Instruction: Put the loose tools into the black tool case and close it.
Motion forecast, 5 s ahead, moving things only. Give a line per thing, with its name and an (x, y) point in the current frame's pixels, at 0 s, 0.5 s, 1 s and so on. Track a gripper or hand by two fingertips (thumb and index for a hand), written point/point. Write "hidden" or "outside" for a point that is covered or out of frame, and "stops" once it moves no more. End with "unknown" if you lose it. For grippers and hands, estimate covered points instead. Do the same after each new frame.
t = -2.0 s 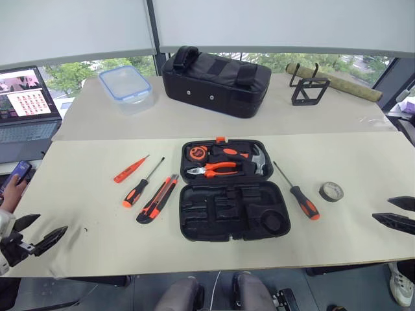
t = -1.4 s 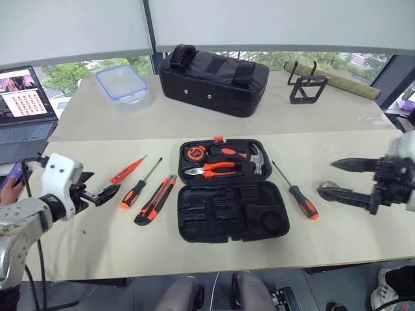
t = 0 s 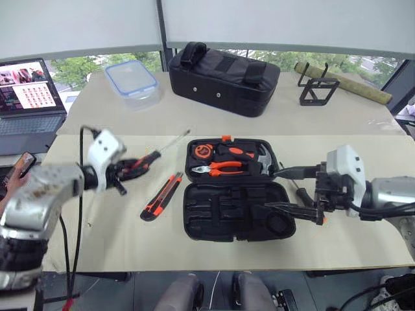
black tool case: (238, 191) (237, 190) (238, 189) (233, 186) (234, 185) (231, 184) stops
small orange and black screwdriver: (158, 153) (213, 181) (227, 189) (227, 185) (229, 186) (226, 185) (224, 185) stops
orange and black screwdriver: (303, 193) (302, 192) (304, 193) (303, 193) (305, 193) (302, 192) (299, 191) (303, 186) (267, 179) (248, 189) (237, 192)
left gripper: (143, 161)/(149, 168) (195, 179)/(194, 188) (211, 187)/(210, 195) (215, 183)/(213, 190) (226, 184)/(224, 189) (220, 182)/(217, 187) (209, 170)/(204, 196) (199, 172)/(197, 201) (195, 174)/(191, 204) (194, 174)/(191, 204) (193, 171)/(190, 201)
right gripper: (272, 174)/(265, 205) (287, 178)/(276, 207) (290, 177)/(277, 207) (289, 179)/(275, 208) (291, 183)/(276, 210) (323, 192)/(300, 211) (323, 196)/(299, 206) (317, 194)/(305, 199) (282, 178)/(278, 189) (263, 182)/(261, 196) (250, 176)/(249, 204)
bystander's hand: (19, 169)/(29, 174) (9, 169)/(24, 176) (23, 163)/(31, 168) outside outside outside outside (4, 167)/(21, 172) (9, 174)/(23, 181) stops

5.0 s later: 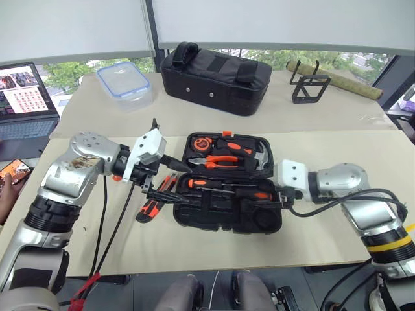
orange voltage tester pen: (130, 168) (130, 168) (128, 168) (132, 167) (132, 167) (134, 166) (197, 179) (206, 196) (209, 196) stops
left gripper: (193, 171)/(190, 201) (193, 169)/(189, 198) (187, 168)/(187, 197) (104, 172)/(121, 189) (126, 159)/(141, 174) (134, 162)/(137, 168) (192, 173)/(191, 183) (207, 190)/(205, 198) (209, 191)/(208, 199) (211, 178)/(207, 190) (215, 192)/(213, 195)
right gripper: (250, 176)/(249, 204) (239, 183)/(237, 187) (235, 190)/(235, 196) (257, 154)/(249, 184) (255, 156)/(244, 187) (272, 162)/(259, 191) (281, 189)/(270, 219) (278, 187)/(267, 216) (278, 185)/(265, 213) stops

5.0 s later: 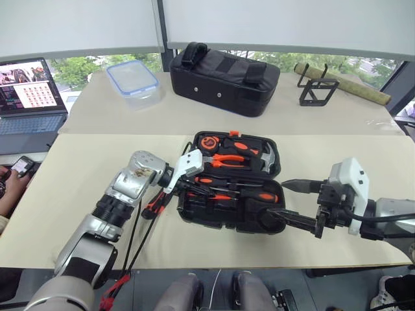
orange and black utility knife: (163, 195) (161, 196) (163, 195) (163, 195) (163, 195) (161, 197) (155, 192) (191, 168) (210, 206) (217, 215) (217, 215)
left gripper: (215, 192)/(213, 195) (212, 196)/(210, 200) (211, 185)/(210, 189) (202, 189)/(203, 196) (172, 187)/(180, 200) (150, 188)/(165, 206) (148, 190)/(158, 203) (180, 164)/(180, 180) (198, 197)/(195, 214) (209, 194)/(204, 224) (205, 209)/(202, 214)
right gripper: (280, 184)/(267, 210) (278, 186)/(265, 212) (274, 183)/(261, 208) (271, 182)/(259, 209) (264, 183)/(255, 214) (257, 185)/(251, 218) (257, 187)/(250, 219) (268, 202)/(263, 233) (271, 202)/(262, 232) (272, 199)/(261, 229) (272, 199)/(261, 228)

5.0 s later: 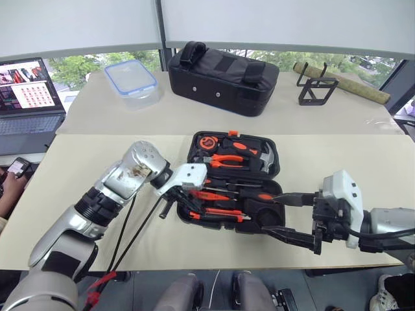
black tool case: (233, 183) (235, 185) (233, 185) (231, 185) (230, 185) (231, 185) (231, 185) (231, 185) (234, 192) (236, 200) (238, 203)
small orange and black screwdriver: (227, 184) (230, 185) (227, 185) (225, 185) (224, 185) (225, 185) (225, 185) (226, 185) (227, 193) (228, 200) (230, 204)
orange and black screwdriver: (240, 194) (243, 194) (240, 194) (238, 194) (237, 194) (239, 194) (239, 194) (239, 194) (242, 202) (245, 209) (247, 213)
orange voltage tester pen: (211, 196) (213, 196) (211, 196) (209, 197) (207, 197) (209, 197) (209, 197) (209, 197) (212, 207) (214, 217) (215, 221)
orange and black utility knife: (217, 215) (220, 214) (217, 215) (215, 215) (214, 214) (215, 216) (215, 215) (216, 215) (219, 226) (223, 236) (224, 241)
roll of black tape: hidden (340, 198) (332, 194) (324, 194) (316, 193) (271, 213) (267, 219) (268, 220) (273, 227) (279, 234) (282, 238)
left gripper: (205, 209)/(202, 214) (209, 212)/(206, 216) (202, 193)/(199, 205) (203, 182)/(200, 204) (204, 170)/(202, 202) (208, 177)/(204, 209) (206, 174)/(202, 203) (172, 178)/(172, 181) (168, 178)/(172, 184) (164, 178)/(172, 187) (183, 168)/(184, 171)
right gripper: (272, 199)/(261, 228) (286, 200)/(272, 227) (313, 197)/(297, 214) (313, 194)/(300, 205) (313, 191)/(303, 196) (268, 215)/(263, 222) (270, 209)/(263, 232) (298, 190)/(297, 193) (304, 184)/(298, 190) (310, 177)/(299, 187) (298, 161)/(284, 169)
bystander's hand: (12, 172)/(25, 178) (23, 172)/(36, 177) (15, 175)/(29, 180) (12, 177)/(26, 182) (10, 179)/(23, 184) (14, 176)/(25, 183) stops

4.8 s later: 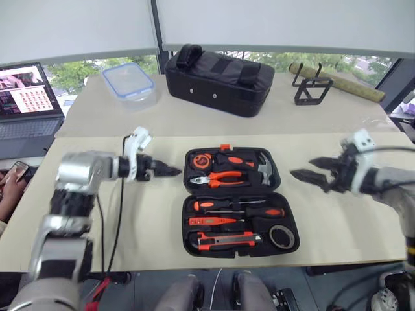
black tool case: (238, 203) (238, 203) (237, 203) (231, 167) (227, 162) (230, 179) (235, 186) stops
small orange and black screwdriver: (230, 203) (230, 204) (228, 204) (223, 174) (219, 168) hidden hidden hidden hidden hidden hidden
orange and black screwdriver: (246, 213) (247, 213) (245, 213) (237, 183) (233, 176) hidden hidden hidden hidden hidden hidden
orange voltage tester pen: (215, 221) (215, 221) (214, 221) (208, 188) (204, 181) hidden hidden hidden hidden hidden hidden
orange and black utility knife: (224, 240) (224, 241) (222, 241) (216, 204) (211, 196) hidden hidden hidden hidden hidden hidden
roll of black tape: (281, 237) (282, 239) (279, 239) (267, 204) (260, 196) hidden hidden hidden hidden hidden hidden
left gripper: (180, 170)/(182, 172) (188, 166)/(188, 170) (190, 163)/(190, 168) (185, 132)/(186, 137) (177, 135)/(179, 140) (152, 156)/(158, 166) (169, 158)/(175, 167) (199, 170)/(201, 177) (228, 183)/(227, 187) (235, 183)/(233, 187) (237, 182)/(235, 185)
right gripper: (309, 161)/(290, 172) (281, 160)/(276, 166) (271, 159)/(271, 164) (274, 130)/(273, 135) (280, 135)/(275, 143) (287, 202)/(282, 218) (280, 230)/(278, 241) (278, 219)/(277, 226) (276, 207)/(275, 210) (264, 210)/(263, 212) (255, 209)/(254, 211)
bystander's hand: (15, 173)/(26, 181) (14, 173)/(25, 181) (12, 175)/(23, 183) (6, 176)/(18, 185) (3, 179)/(15, 188) (2, 175)/(11, 182) (18, 173)/(29, 180) (13, 175)/(24, 182) (8, 177)/(19, 185) (11, 175)/(22, 184) (12, 175)/(22, 184)

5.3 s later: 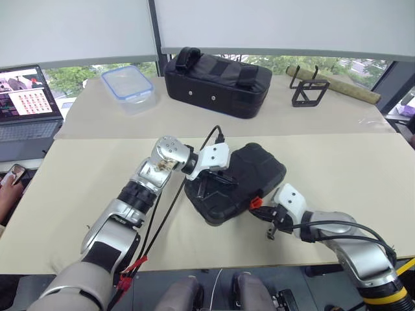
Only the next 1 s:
black tool case: (235, 184) (229, 181) (224, 181)
left gripper: (238, 181)/(237, 185) (229, 178)/(228, 183) (207, 174)/(207, 181)
right gripper: (250, 208)/(249, 211) (264, 201)/(262, 206) (295, 196)/(290, 205)
bystander's hand: (12, 175)/(22, 184) (7, 182)/(13, 189) (3, 189)/(8, 196)

